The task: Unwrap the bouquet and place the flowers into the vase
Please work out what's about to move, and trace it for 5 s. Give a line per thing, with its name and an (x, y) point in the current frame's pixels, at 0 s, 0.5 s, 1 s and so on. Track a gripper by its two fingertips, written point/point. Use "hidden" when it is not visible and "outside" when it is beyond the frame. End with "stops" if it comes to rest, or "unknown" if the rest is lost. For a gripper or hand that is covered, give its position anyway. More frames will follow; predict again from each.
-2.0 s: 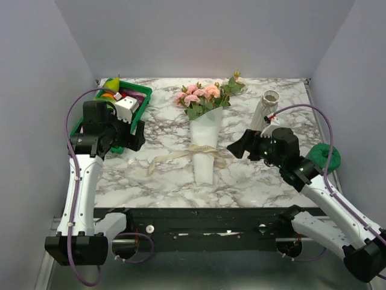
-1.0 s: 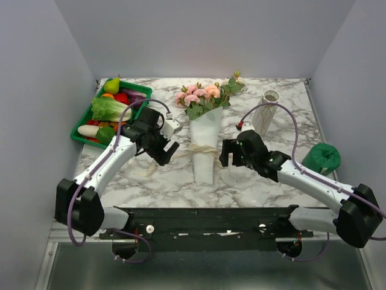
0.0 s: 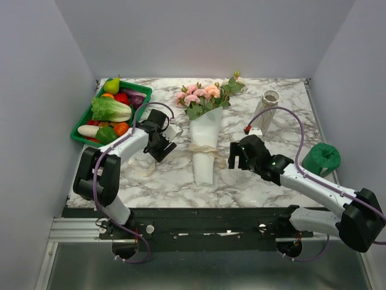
cream ribbon: (188, 155) (188, 155) (188, 155) (188, 155) (188, 155) (188, 154) (197, 155) (180, 159) stops
robot's left gripper: (153, 150)/(162, 160) (154, 158)/(157, 161) (154, 163)/(154, 163) (154, 159)/(154, 159) (155, 156)/(155, 156) (154, 155)/(154, 155) (132, 134)/(132, 134) (84, 132)/(106, 136) (149, 117)/(166, 129) (192, 107)/(202, 119) (197, 116)/(205, 126)
robot's right gripper: (230, 160)/(249, 159) (232, 159)/(250, 160) (232, 163)/(250, 162) (228, 157)/(244, 155) (222, 155)/(233, 152) (228, 150)/(228, 150) (254, 144)/(254, 144) (270, 142)/(289, 148) (268, 138)/(289, 144) (261, 147)/(280, 150) (260, 146)/(277, 148)

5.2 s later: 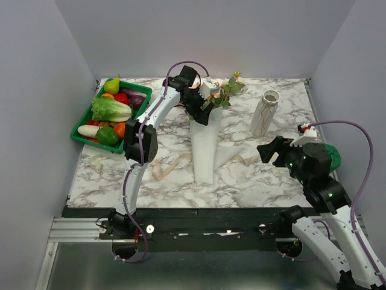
translucent white wrapping paper: (208, 145) (208, 145) (208, 145) (207, 145) (204, 144) (202, 143) (202, 143) (202, 143) (202, 143) (202, 143) (197, 141)
robot's left gripper: (198, 114)/(207, 124) (198, 117)/(206, 126) (199, 119)/(204, 125) (199, 121)/(200, 122) (200, 115)/(201, 116) (199, 113)/(209, 123) (182, 113)/(192, 122) (188, 115)/(196, 123) (189, 119)/(194, 123) (191, 123)/(191, 123) (191, 119)/(191, 119)
robot's right gripper: (259, 146)/(275, 147) (257, 145)/(272, 146) (256, 146)/(271, 146) (255, 145)/(269, 145) (254, 146)/(267, 145) (254, 145)/(268, 145) (253, 145)/(267, 145) stops

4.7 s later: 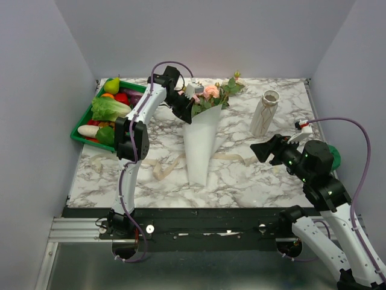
translucent white wrapping paper: (201, 143) (193, 140) (194, 143) (194, 146) (194, 148) (194, 148) (193, 148) (196, 150) (201, 154) stops
robot's left gripper: (191, 123)/(191, 123) (195, 114)/(195, 114) (202, 122)/(211, 130) (177, 113)/(188, 122) (174, 121)/(184, 129) (168, 124)/(178, 131) (171, 130)/(172, 131) (189, 126)/(190, 127) (228, 137)/(229, 142) (226, 144)/(232, 156) (234, 160)/(239, 173)
robot's right gripper: (252, 145)/(265, 144) (252, 145)/(265, 144) (253, 146)/(266, 145) (253, 147)/(266, 146) (253, 147)/(266, 147) (253, 147)/(266, 147) (253, 147)/(265, 147) (254, 146)/(267, 145) (264, 147)/(278, 146) (282, 147)/(298, 146) (287, 147)/(304, 146)

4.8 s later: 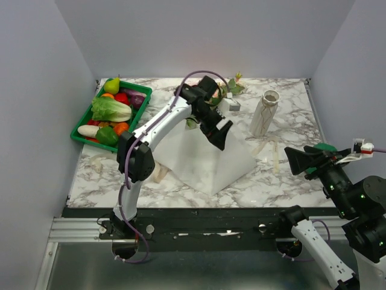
translucent white wrapping paper: (203, 154) (203, 154) (203, 154) (203, 154) (203, 154) (204, 154) (206, 154) (207, 160) (204, 175) (199, 187) (195, 198)
robot's left gripper: (216, 139)/(224, 149) (228, 149)/(234, 161) (194, 124)/(204, 134) (189, 128)/(199, 138) (191, 132)/(196, 137) (192, 129)/(193, 130) (193, 132)/(193, 132) (194, 152)/(194, 152) (178, 179)/(178, 179) (173, 180)/(169, 197) (174, 154)/(175, 181)
robot's right gripper: (287, 146)/(304, 145) (285, 147)/(303, 147) (279, 148)/(296, 147) (274, 147)/(291, 146) (271, 148)/(286, 146) (270, 148)/(285, 146) (272, 147)/(287, 145) (267, 141)/(284, 140) (254, 133)/(270, 132) (228, 147)/(242, 144) (218, 151)/(234, 149)

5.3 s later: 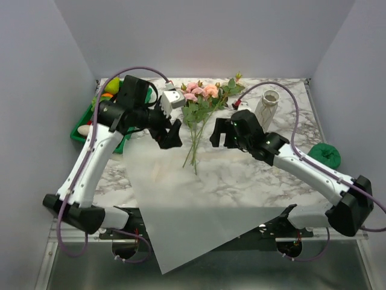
robot's left gripper: (172, 128)/(182, 143) (153, 144)/(164, 149) (152, 142)/(163, 147) (151, 145)/(162, 150) (148, 145)/(159, 151) (147, 146)/(158, 151) (145, 146)/(156, 152) (145, 149)/(155, 154) (144, 150)/(155, 155) stops
robot's right gripper: (211, 138)/(230, 138) (201, 123)/(207, 124) (202, 117)/(206, 118) (205, 119)/(213, 121) (206, 115)/(212, 117) (209, 117)/(216, 119) (211, 119)/(221, 122) (211, 118)/(219, 120) (212, 119)/(219, 121) (217, 114)/(224, 117) (216, 116)/(222, 119)

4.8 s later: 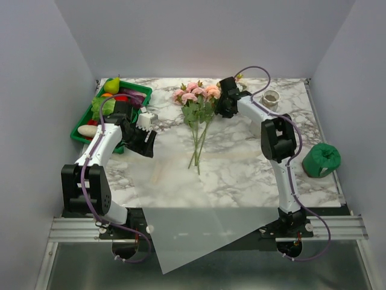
leafy stem with rosebuds: (218, 111) (217, 114) (217, 113) (217, 113) (218, 114) (221, 109) (241, 82) (262, 54) (285, 29) (306, 32) (307, 44)
robot's right gripper: (216, 114)/(222, 117) (216, 116)/(222, 118) (214, 110)/(219, 112) (215, 117)/(221, 119) (214, 118)/(217, 119) (217, 121)/(217, 121) (221, 108)/(221, 108) (227, 77)/(227, 77) (288, 19)/(288, 19) (316, 20)/(316, 20) (311, 35)/(311, 35)

